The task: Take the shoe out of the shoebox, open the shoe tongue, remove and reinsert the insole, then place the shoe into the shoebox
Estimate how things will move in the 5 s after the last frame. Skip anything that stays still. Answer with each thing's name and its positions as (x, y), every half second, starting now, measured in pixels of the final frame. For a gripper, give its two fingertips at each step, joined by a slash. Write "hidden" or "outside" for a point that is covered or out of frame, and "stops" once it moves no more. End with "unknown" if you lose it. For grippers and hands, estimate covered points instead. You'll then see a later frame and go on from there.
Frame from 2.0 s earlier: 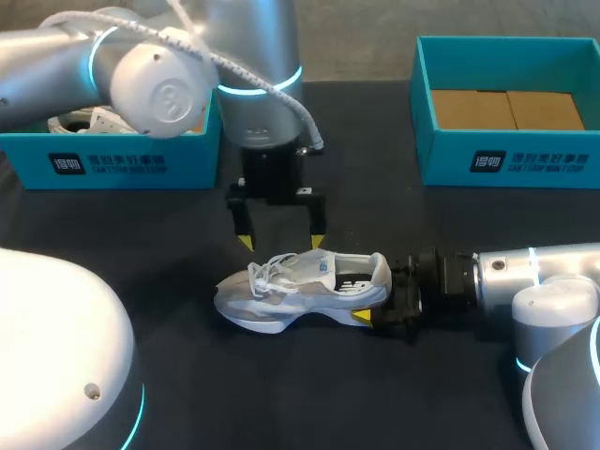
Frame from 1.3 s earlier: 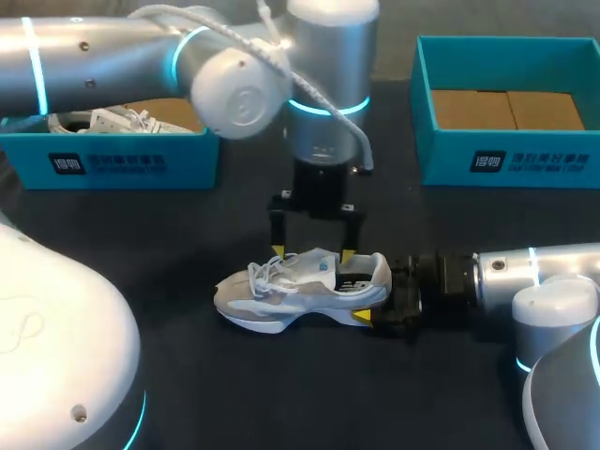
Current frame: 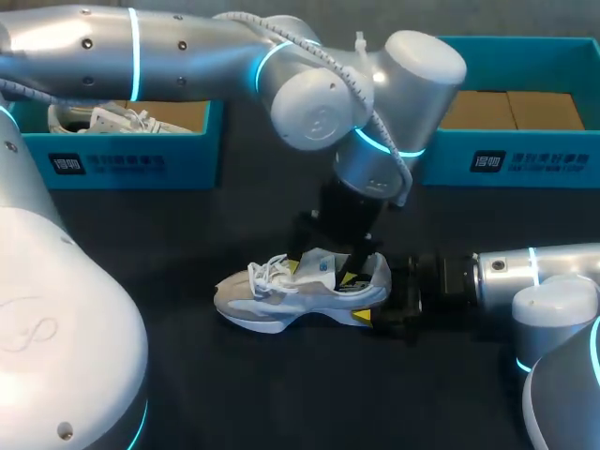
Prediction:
robot's left gripper: (294, 270)/(338, 278) (291, 272)/(320, 277) (286, 271)/(312, 274) (286, 265)/(295, 265) (267, 263)/(269, 263) (238, 266)/(240, 265) (231, 274)/(234, 273) (224, 276)/(239, 268) (233, 248)/(251, 241) (258, 241)/(259, 241) (284, 240)/(284, 240)

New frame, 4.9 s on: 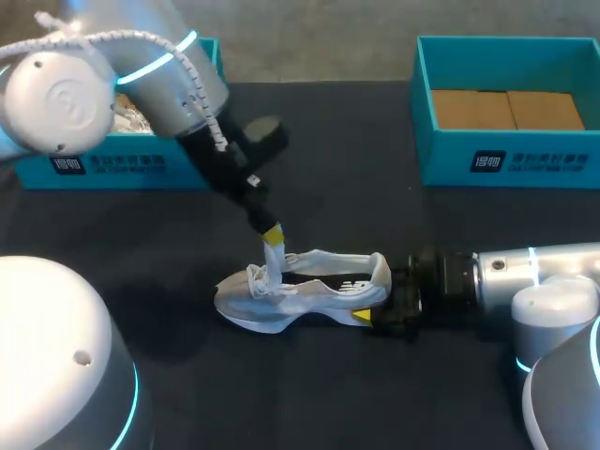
robot's left gripper: (277, 241)/(278, 241) (293, 241)/(293, 241) (308, 248)/(308, 248) (324, 264)/(324, 264) (319, 275)/(319, 275) (315, 289)/(315, 289) (314, 301)/(314, 302) (315, 300)/(314, 304) (321, 288)/(319, 308) (326, 276)/(324, 301) (327, 269)/(327, 285)

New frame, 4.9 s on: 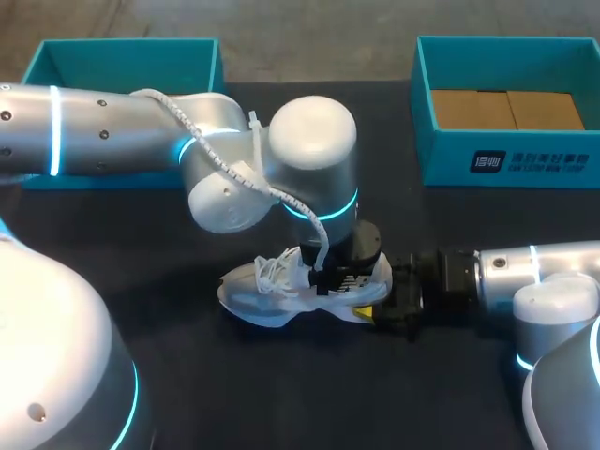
robot's left gripper: (327, 269)/(327, 290) (330, 270)/(330, 275) (322, 266)/(322, 270) (315, 266)/(314, 270) (318, 265)/(318, 269) (325, 256)/(322, 273) (323, 255)/(320, 279) (334, 248)/(330, 277) (346, 265)/(345, 296) (354, 268)/(355, 298) (360, 267)/(362, 292)

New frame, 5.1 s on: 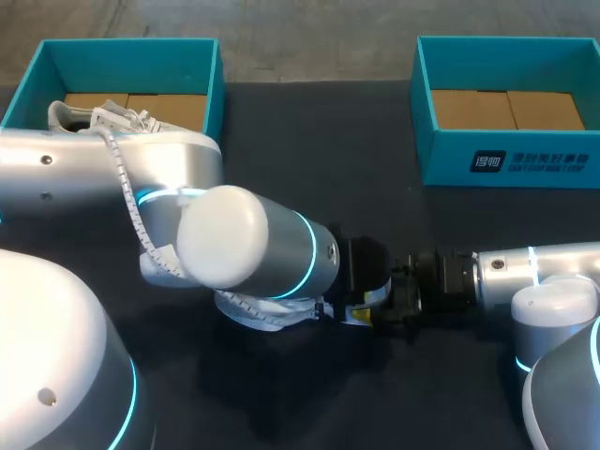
black and blue insole: (315, 278) (315, 278) (315, 278) (315, 277) (317, 276) (320, 275) (322, 275) (322, 274) (322, 274) (330, 271) (337, 269)
robot's left gripper: (362, 265)/(364, 290) (365, 273)/(366, 280) (365, 277)/(365, 279) (356, 270)/(357, 284) (359, 266)/(361, 283) (367, 273)/(368, 275) (360, 264)/(363, 287) (358, 260)/(362, 285) (356, 260)/(361, 282) (363, 271)/(364, 274) (372, 266)/(373, 269)

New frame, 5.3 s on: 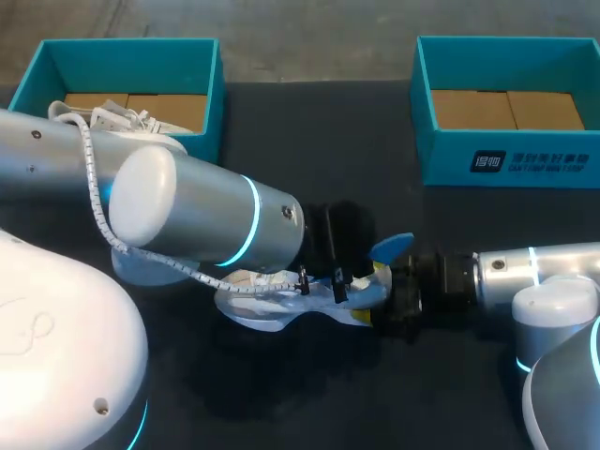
black and blue insole: (341, 267) (369, 255) (389, 235) (392, 209) (384, 178) (369, 145) (359, 124) (358, 122) (365, 124) (380, 107) (389, 104)
robot's left gripper: (379, 260)/(379, 263) (401, 251)/(402, 254) (411, 226)/(411, 230) (411, 186)/(412, 188) (408, 161)/(409, 163) (377, 132)/(376, 133) (379, 86)/(378, 88) (376, 91)/(376, 92) (381, 80)/(381, 81) (411, 51)/(411, 51) (421, 48)/(422, 49)

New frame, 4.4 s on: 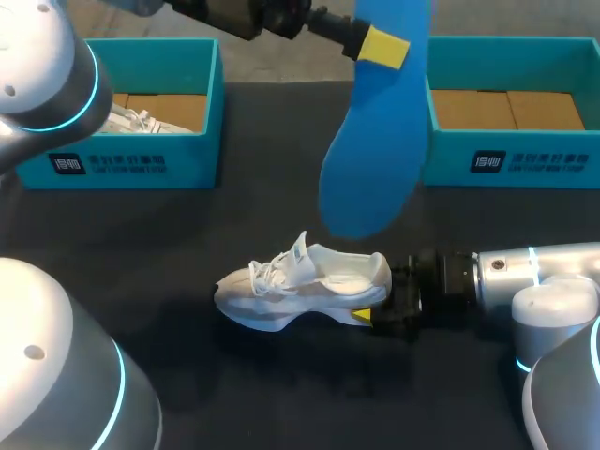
black and blue insole: (379, 108) (388, 105) (400, 103) (413, 101) (409, 89) (427, 84) (430, 98) (424, 99) stops
robot's left gripper: (406, 52)/(407, 52) (421, 48)/(422, 49) (430, 45)/(430, 46) (447, 36)/(447, 37) (442, 20)/(442, 20) (474, 9)/(474, 10) (477, 22)/(478, 22) (469, 25)/(469, 25) stops
robot's right gripper: (352, 312)/(355, 276) (352, 312)/(355, 276) (352, 312)/(355, 276) (352, 312)/(355, 276) (352, 312)/(355, 276) (352, 312)/(355, 276) (352, 312)/(355, 276) (352, 312)/(356, 277) (360, 315)/(364, 274) (375, 307)/(377, 266) (378, 299)/(380, 258)

